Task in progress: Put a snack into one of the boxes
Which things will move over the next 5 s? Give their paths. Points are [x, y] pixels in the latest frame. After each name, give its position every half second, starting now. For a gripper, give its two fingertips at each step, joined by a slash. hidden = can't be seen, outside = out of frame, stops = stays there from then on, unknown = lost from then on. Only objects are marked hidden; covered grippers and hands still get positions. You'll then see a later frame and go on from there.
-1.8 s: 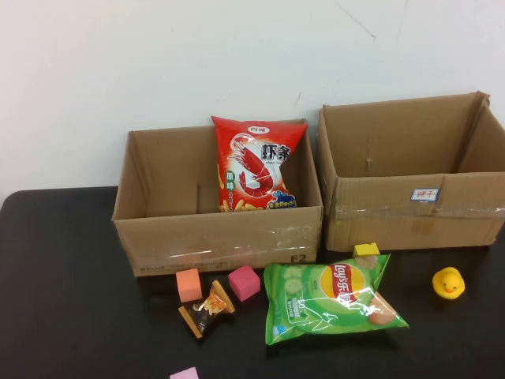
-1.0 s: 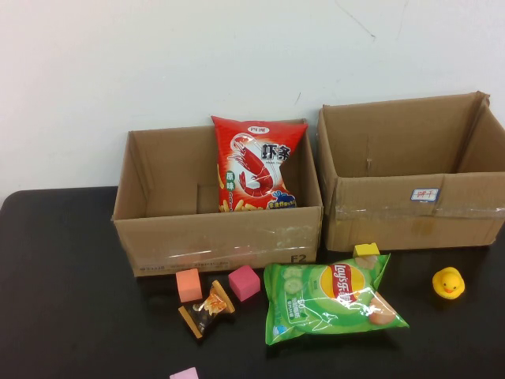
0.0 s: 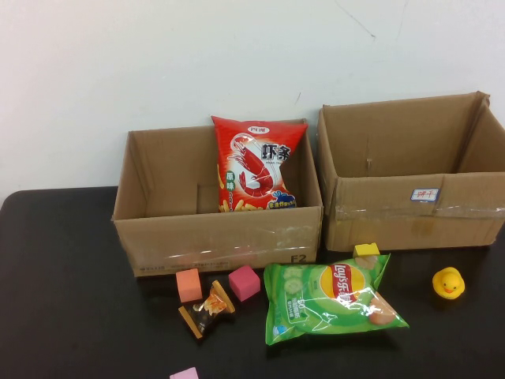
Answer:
small black and orange snack packet: [207, 310] [207, 310] [207, 310] [207, 310] [207, 310] [207, 310] [207, 310] [208, 310] [209, 307] [215, 308] [225, 320]
robot's left gripper: outside outside outside outside [92, 326]/[92, 326] [197, 298]/[204, 303] [208, 304]/[231, 328] [211, 319]/[223, 331] [227, 323]/[227, 323] [216, 289]/[237, 306] [233, 307]/[247, 317]

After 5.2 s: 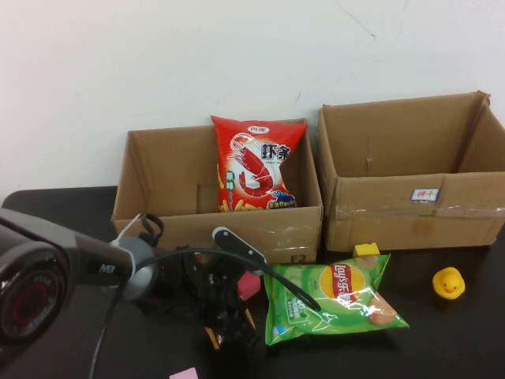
small black and orange snack packet: [230, 326] [266, 260] [372, 43] hidden hidden hidden hidden hidden hidden hidden hidden
robot's left gripper: [239, 317]/[244, 321] [271, 285]/[271, 286] [380, 42]/[381, 42] [378, 92]/[407, 107] [360, 50]/[361, 52] [144, 52]/[145, 52] [48, 99]/[48, 99] outside outside stops
robot's right gripper: outside outside outside outside outside outside outside [499, 325]/outside [409, 274]/[440, 269] [362, 287]/[386, 280] [347, 307]/[364, 299]

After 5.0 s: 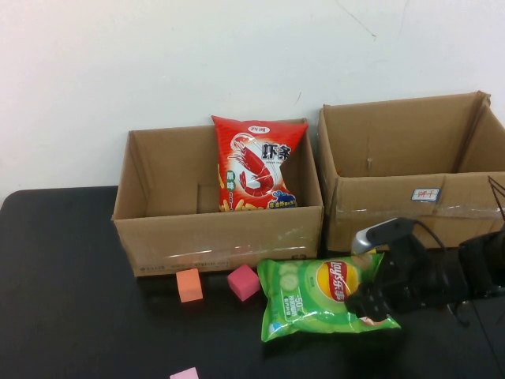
green Lay's chip bag: [323, 297] [305, 302] [279, 242] [240, 163] [200, 208] stops
magenta cube: [244, 283] [238, 283] [233, 294] [237, 296] stops
robot's right gripper: [347, 307]/[364, 299] [340, 310]/[341, 310] [319, 261]/[320, 261] [244, 100]/[244, 100] [206, 155]/[230, 145] [364, 165]/[365, 164] outside outside outside outside outside

